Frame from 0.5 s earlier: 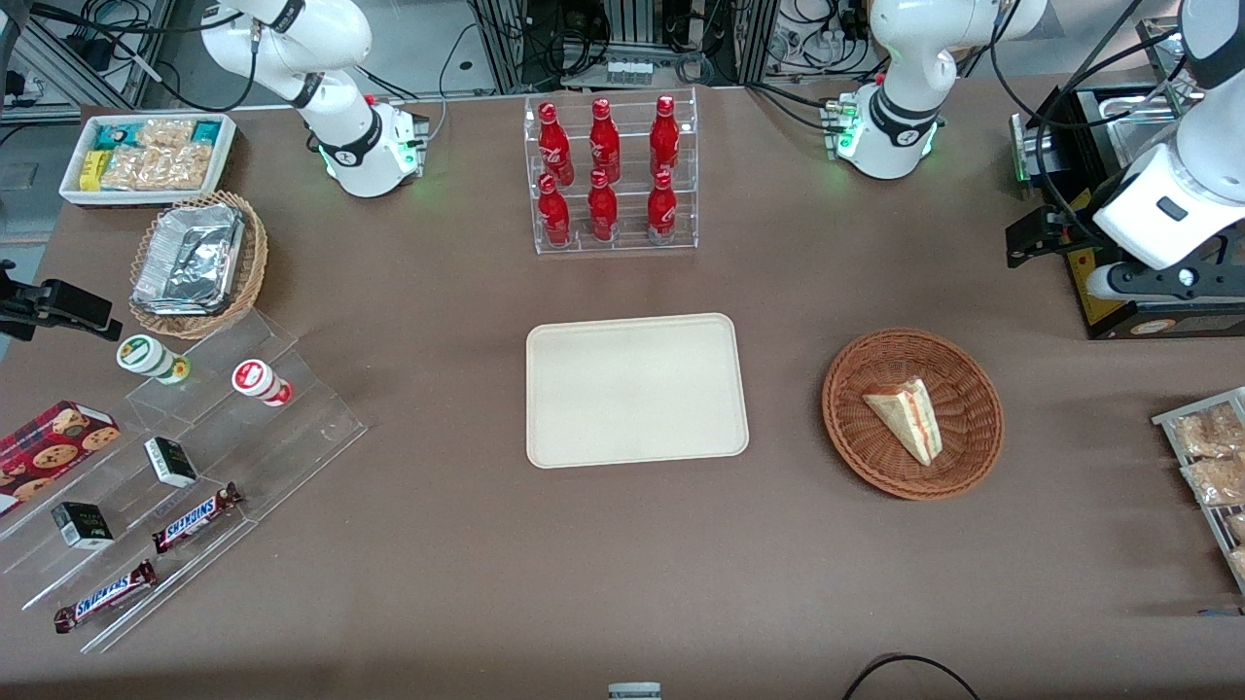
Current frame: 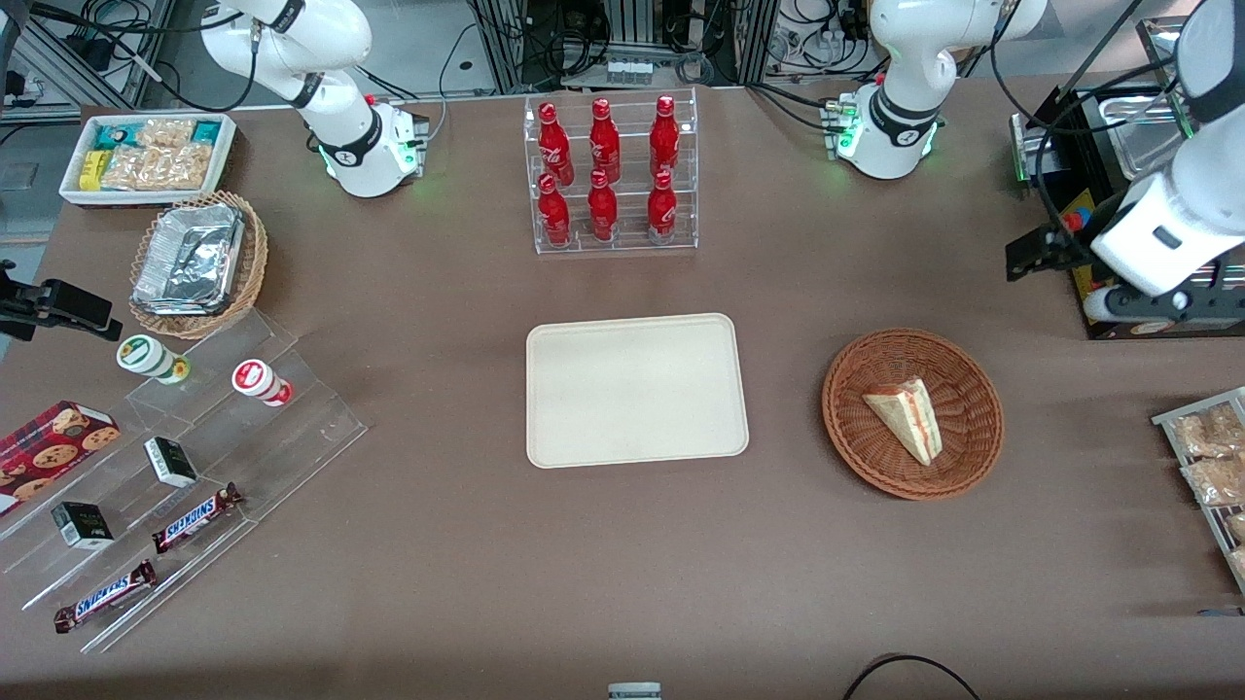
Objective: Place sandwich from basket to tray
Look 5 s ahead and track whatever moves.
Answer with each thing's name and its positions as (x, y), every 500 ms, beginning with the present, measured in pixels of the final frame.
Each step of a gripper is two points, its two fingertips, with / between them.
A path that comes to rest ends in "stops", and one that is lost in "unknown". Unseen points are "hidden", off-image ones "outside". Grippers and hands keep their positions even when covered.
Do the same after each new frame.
triangular sandwich: (906, 418) (906, 418) (906, 418) (906, 418) (906, 418) (906, 418) (906, 418) (906, 418) (910, 414) (903, 404) (859, 398)
gripper: (1012, 274)/(1090, 274) (960, 338)/(1026, 339) (931, 364)/(991, 360) (905, 382)/(956, 357) (905, 405)/(941, 367) (896, 416)/(932, 380) (890, 418)/(925, 383) (896, 409)/(914, 390) (908, 396)/(916, 389) (905, 384)/(912, 378) (858, 375)/(866, 370)

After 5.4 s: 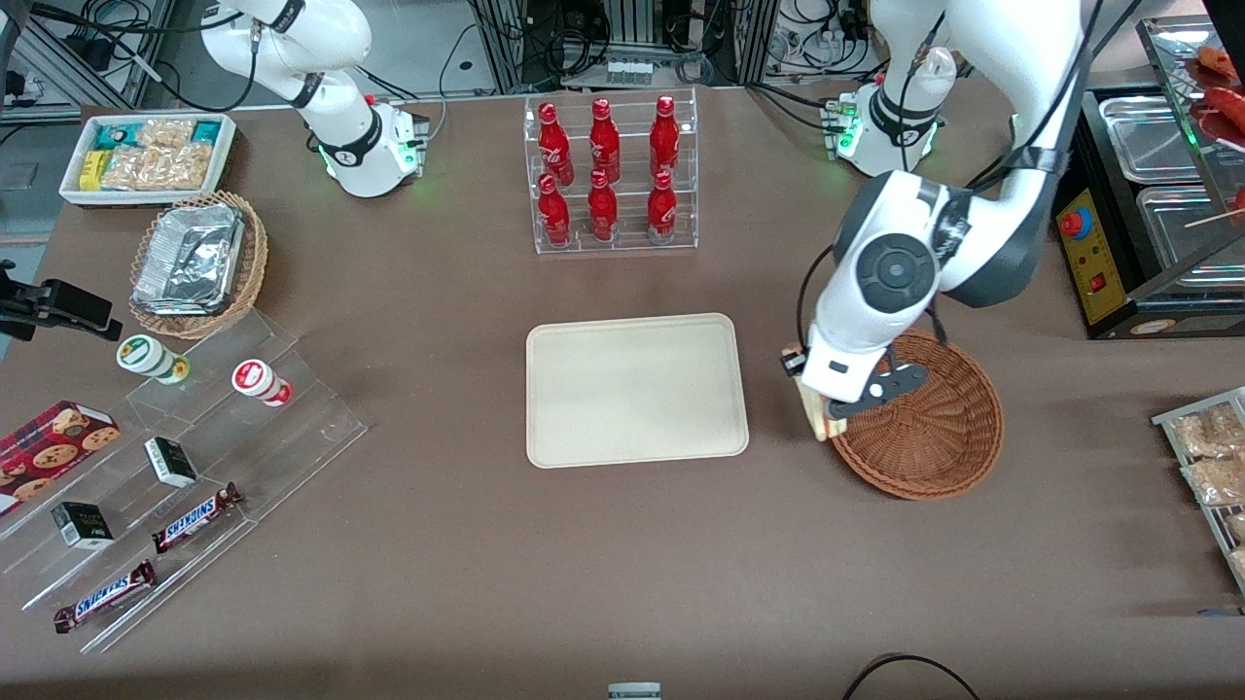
triangular sandwich: (819, 397) (755, 391) (692, 386) (632, 381) stops
gripper: (810, 366)/(819, 362) (723, 359)/(732, 357) (658, 361)/(667, 360) (629, 356)/(637, 354) (629, 361)/(637, 359) (615, 365)/(645, 358) (609, 346)/(667, 331) (714, 372)/(776, 353) (861, 367)/(930, 359) (972, 312)/(1045, 318) (1043, 250)/(1122, 262)

